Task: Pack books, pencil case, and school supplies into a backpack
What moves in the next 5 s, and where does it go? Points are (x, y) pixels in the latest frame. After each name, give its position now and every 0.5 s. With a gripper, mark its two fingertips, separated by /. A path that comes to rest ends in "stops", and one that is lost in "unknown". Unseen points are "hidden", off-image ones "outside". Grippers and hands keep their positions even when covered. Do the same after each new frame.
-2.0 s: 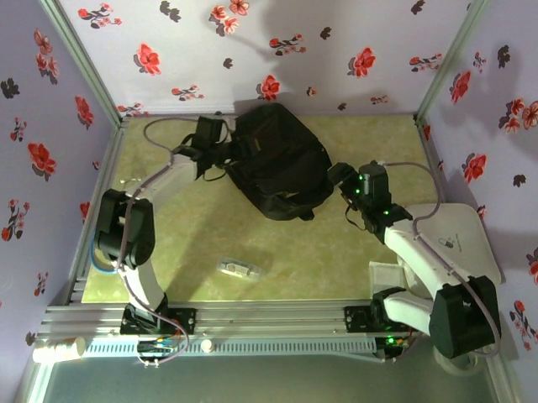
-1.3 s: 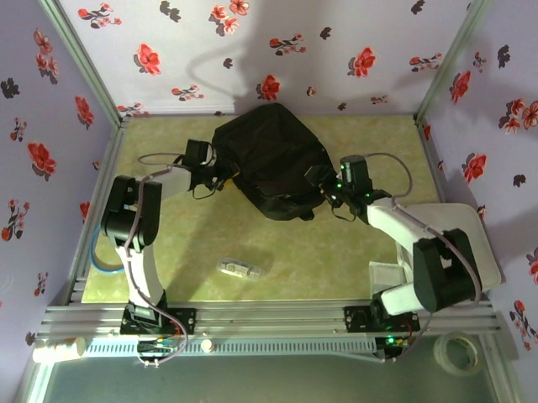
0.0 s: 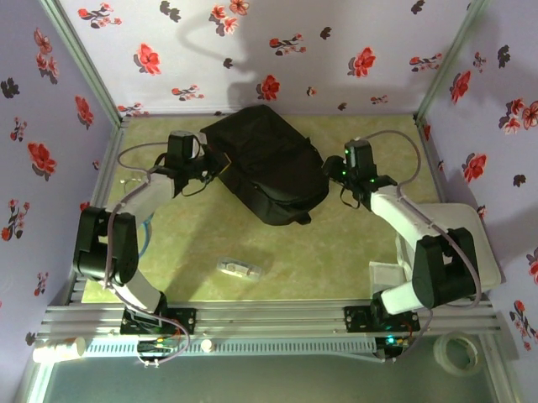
black backpack: (268, 165) (269, 167) (277, 171) (280, 172) (280, 172) (281, 173) (282, 173) (284, 173) (284, 173) (271, 170) (271, 169)
left gripper: (229, 160)/(226, 165) (233, 165)/(230, 169) (245, 170)/(243, 174) (249, 172)/(246, 176) (250, 172)/(247, 176) (250, 173)/(248, 177) (251, 173)/(249, 177) (252, 176)/(250, 180) (248, 181)/(245, 186) (235, 179)/(232, 183) (235, 180)/(231, 186)
right gripper: (324, 167)/(326, 171) (295, 164)/(300, 174) (265, 186)/(272, 195) (263, 190)/(270, 200) (266, 191)/(273, 200) (270, 194)/(274, 200) (272, 196)/(275, 200) (285, 205)/(288, 209) (297, 213)/(300, 217) (290, 212)/(293, 216) (297, 212)/(300, 217)

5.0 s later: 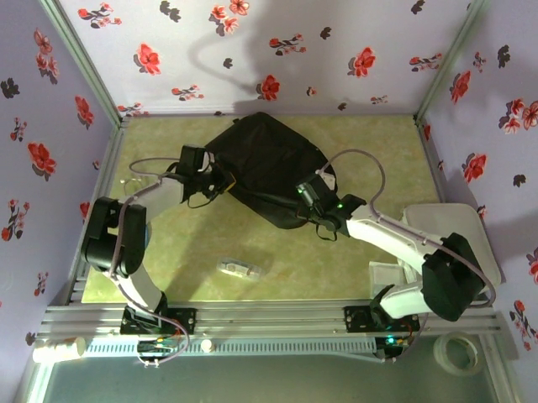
black backpack: (271, 169) (261, 165) (260, 162) (260, 161) (261, 162) (261, 162) (264, 164) (268, 166) (272, 167) (274, 165) (277, 162)
left gripper: (235, 180)/(231, 186) (226, 176)/(219, 184) (239, 182)/(232, 192) (247, 187)/(242, 194) (250, 189)/(246, 194) (248, 188)/(245, 193) (249, 188)/(245, 193) (250, 187)/(246, 193) (252, 186)/(243, 197) (255, 187)/(243, 200) (260, 187)/(253, 196)
right gripper: (297, 212)/(300, 217) (268, 201)/(273, 208) (262, 197)/(268, 206) (260, 199)/(266, 207) (269, 203)/(271, 209) (292, 188)/(295, 193) (301, 182)/(304, 187) (305, 179)/(308, 184) (310, 179)/(313, 184) (317, 180)/(321, 185) (318, 181)/(322, 186)

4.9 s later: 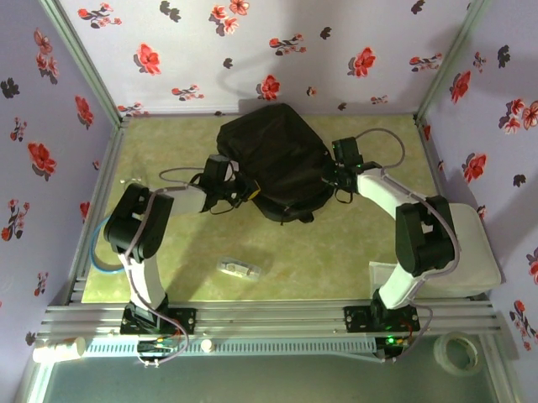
black backpack: (277, 162) (280, 162) (282, 161) (281, 161) (280, 161) (275, 158) (271, 156) (269, 153) (268, 153) (268, 153) (261, 154)
left gripper: (259, 187)/(252, 196) (264, 185)/(259, 192) (267, 184)/(262, 190) (266, 184)/(261, 190) (263, 184)/(258, 189) (253, 178)/(243, 188) (246, 175)/(232, 189) (251, 181)/(238, 197) (249, 183)/(241, 193) (248, 184)/(243, 190) (226, 177)/(218, 186)
right gripper: (322, 176)/(325, 181) (301, 201)/(306, 207) (286, 219)/(294, 226) (283, 220)/(291, 225) (286, 219)/(290, 223) (283, 212)/(286, 215) (277, 204)/(281, 208) (263, 197)/(267, 203) (261, 196)/(266, 203) (276, 202)/(282, 207) (269, 199)/(272, 204)

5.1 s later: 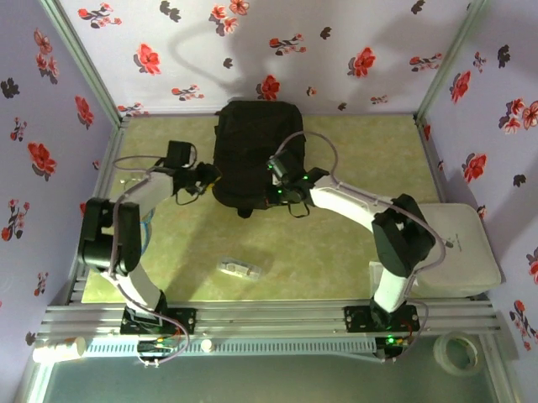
left gripper: (220, 175)/(211, 186) (215, 183)/(205, 194) (221, 184)/(211, 199) (220, 188)/(214, 197) (223, 185)/(216, 195) (249, 191)/(240, 195) (260, 195)/(252, 195) (259, 198)/(253, 197) (257, 206)/(251, 204) (269, 207)/(262, 203) (269, 208)/(263, 205)
right gripper: (266, 198)/(269, 203) (235, 199)/(241, 204) (240, 200)/(245, 205) (260, 202)/(264, 207) (268, 199)/(271, 203) (269, 196)/(272, 202) (270, 196)/(274, 201) (275, 193)/(279, 199) (285, 190)/(287, 194) (288, 188)/(290, 193) (288, 182)/(291, 185)

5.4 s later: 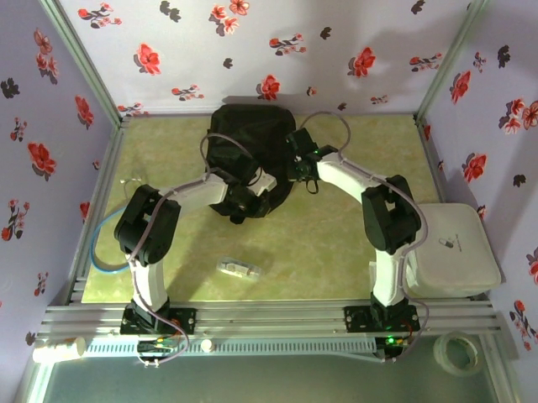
black backpack: (252, 160) (254, 165) (267, 182) (267, 182) (266, 183) (266, 184) (266, 185) (266, 186) (266, 187) (268, 187) (277, 181)
left gripper: (269, 208)/(264, 206) (272, 215)/(266, 212) (284, 222)/(277, 220) (281, 174)/(271, 175) (295, 173)/(288, 173) (303, 173)/(299, 173) (303, 177)/(299, 177) (303, 180)/(299, 180) (292, 178)/(288, 178) (270, 175)/(266, 175) (238, 172)/(234, 172)
right gripper: (288, 176)/(292, 180) (296, 182)/(299, 186) (313, 190)/(317, 194) (306, 163)/(312, 170) (308, 169)/(315, 179) (309, 174)/(316, 185) (310, 178)/(315, 186) (310, 182)/(314, 188) (308, 183)/(313, 189) (307, 182)/(313, 190) (309, 170)/(315, 175)

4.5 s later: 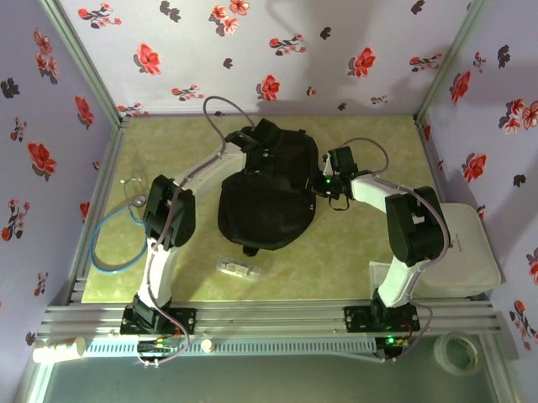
black backpack: (268, 187) (277, 181) stops
clear plastic compass case: (240, 269) (240, 269) (240, 269) (240, 269) (240, 269) (240, 267) (241, 254) (250, 226) (257, 201) (261, 185) (266, 165)
left gripper: (270, 175)/(266, 175) (238, 172)/(234, 172) (219, 169)/(215, 177) (183, 194)/(179, 204) (182, 194)/(178, 204) (185, 193)/(180, 203) (199, 188)/(193, 200) (225, 183)/(215, 199) (247, 177)/(233, 196) (250, 167)/(240, 182) (256, 145)/(246, 163)
right gripper: (307, 182)/(313, 190) (309, 170)/(315, 175) (288, 179)/(294, 186) (246, 253)/(256, 263) (244, 267)/(240, 281) (247, 264)/(243, 277) (247, 252)/(242, 266) (253, 226)/(248, 239) (258, 200)/(254, 213) (260, 178)/(267, 190) (266, 160)/(283, 180)

